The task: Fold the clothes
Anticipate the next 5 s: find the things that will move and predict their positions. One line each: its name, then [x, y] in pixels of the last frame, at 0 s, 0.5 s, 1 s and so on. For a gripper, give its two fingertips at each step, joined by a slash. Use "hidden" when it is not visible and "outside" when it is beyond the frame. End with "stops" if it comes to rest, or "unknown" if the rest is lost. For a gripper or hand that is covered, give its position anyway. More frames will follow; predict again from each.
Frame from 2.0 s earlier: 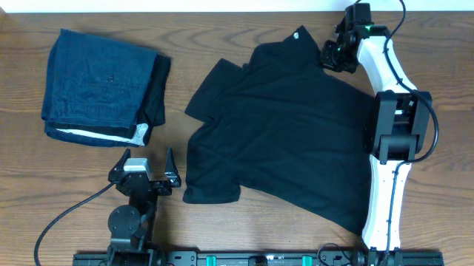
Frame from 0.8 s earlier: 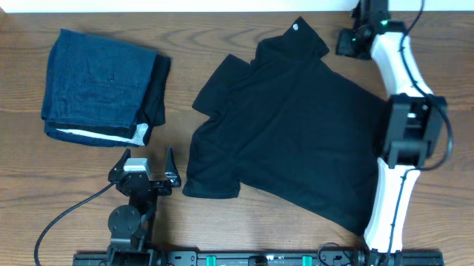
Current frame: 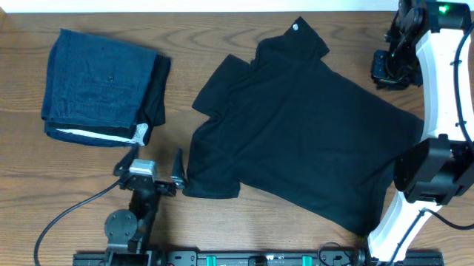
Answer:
black t-shirt: [301, 128] [301, 128] [301, 128] [307, 124] [313, 119] [319, 115] [319, 115] [319, 115] [313, 116] [301, 118] [300, 118]
robot's left gripper: [137, 143]/[178, 148] [140, 140]/[182, 145] [191, 128]/[204, 129] [210, 138]/[212, 138] [211, 126]/[213, 126] [203, 109]/[204, 109] [213, 96]/[213, 96] [217, 102]/[217, 103] [208, 104]/[209, 104] [191, 117]/[195, 116] [198, 58]/[199, 58]
robot's right gripper: [379, 86]/[384, 87] [401, 115]/[401, 115] [407, 125]/[407, 125] [408, 108]/[408, 108] [416, 76]/[416, 76] [417, 43]/[443, 58] [428, 41]/[464, 61] stops

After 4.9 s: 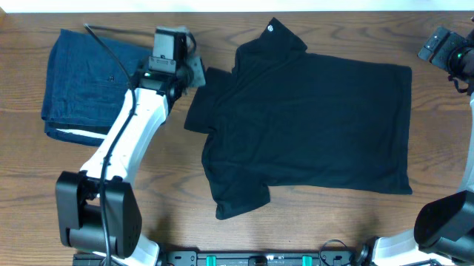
robot's left gripper: [193, 68]/[194, 68] [212, 77]/[212, 77] [210, 79]/[210, 79] [206, 79]/[207, 79] [179, 70]/[194, 67] [157, 142]/[184, 131] [177, 160]/[205, 154] stops
robot's right gripper: [427, 41]/[463, 62] [427, 41]/[463, 62] [427, 41]/[463, 62] [427, 41]/[463, 62] [427, 41]/[463, 62] [427, 42]/[463, 62] [417, 53]/[451, 73] [414, 123]/[441, 143] [396, 157]/[413, 172] [396, 174]/[408, 188] [385, 181]/[401, 202]

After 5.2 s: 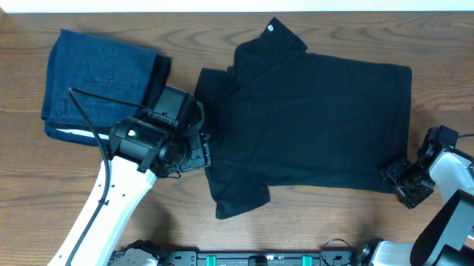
robot's left gripper: [178, 161]/[207, 155] [178, 161]/[207, 155] [178, 161]/[207, 155] [178, 161]/[207, 155] [175, 165]/[205, 160] [174, 184]/[202, 176] [193, 203]/[215, 196] [210, 206]/[232, 200] [214, 210]/[224, 207] [211, 211]/[231, 205] [218, 213]/[235, 209]
robot's right gripper: [386, 179]/[402, 200] [387, 176]/[400, 195] [391, 169]/[407, 191] [386, 172]/[400, 193] [387, 177]/[400, 194] [393, 185]/[393, 185] stops

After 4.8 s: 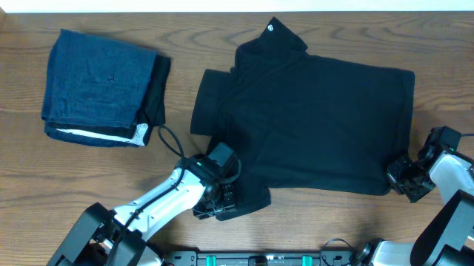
black t-shirt: [301, 120] [301, 120] [301, 120] [301, 121] [302, 122] [306, 113] [310, 104] [310, 100] [309, 98] stops
robot's left gripper: [215, 212]/[233, 207] [220, 213]/[232, 210] [221, 212]/[232, 210] [226, 212]/[227, 211] [218, 209]/[219, 209] [220, 162]/[220, 162] [225, 117]/[226, 117] [238, 105]/[239, 105] [239, 92]/[240, 92] [239, 92]/[240, 92] [223, 84]/[246, 83]
robot's right gripper: [393, 184]/[393, 184] [393, 184]/[393, 184] [393, 184]/[393, 184] [393, 185]/[393, 185] [396, 183]/[396, 183] [395, 170]/[395, 170] [399, 151]/[399, 151] [402, 134]/[402, 134] [396, 135]/[396, 135] [397, 131]/[398, 132] [391, 94]/[404, 112]

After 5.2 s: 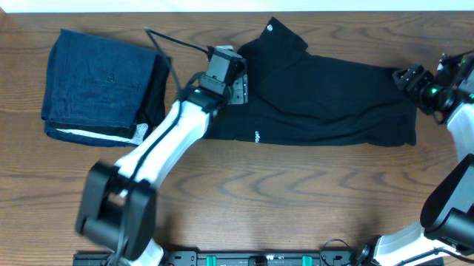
robot's left gripper: [216, 82]/[241, 82] [228, 113]/[229, 113] [234, 123]/[235, 123] [235, 123]/[236, 123] [230, 132]/[231, 132] [226, 133]/[226, 133] [217, 118]/[218, 118] [219, 126]/[220, 126] stops
robot's right gripper: [396, 73]/[412, 90] [384, 119]/[384, 119] [383, 131]/[383, 131] [393, 142]/[393, 142] [406, 142]/[406, 142] [416, 139]/[416, 139] [364, 98]/[364, 98] [300, 118]/[300, 118] [298, 132]/[298, 132] [295, 134]/[295, 134] [293, 127]/[293, 127]

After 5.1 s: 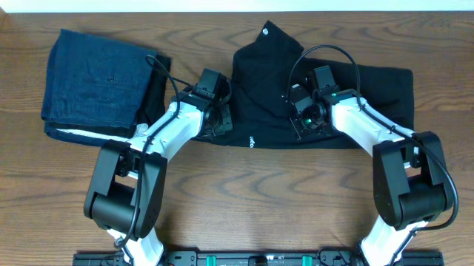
robot's left gripper: [222, 126]/[223, 126] [221, 130]/[222, 130] [218, 131]/[219, 131] [213, 132]/[214, 132] [209, 132]/[210, 132] stops
robot's right gripper: [294, 127]/[294, 127] [292, 108]/[292, 108] [300, 100]/[310, 96] [326, 118]/[335, 111] [347, 135]/[349, 135] [364, 144]/[366, 144] [339, 121]/[352, 118] [300, 134]/[309, 125] [307, 126]/[307, 125] [305, 120]/[311, 114] [314, 115]/[321, 110]

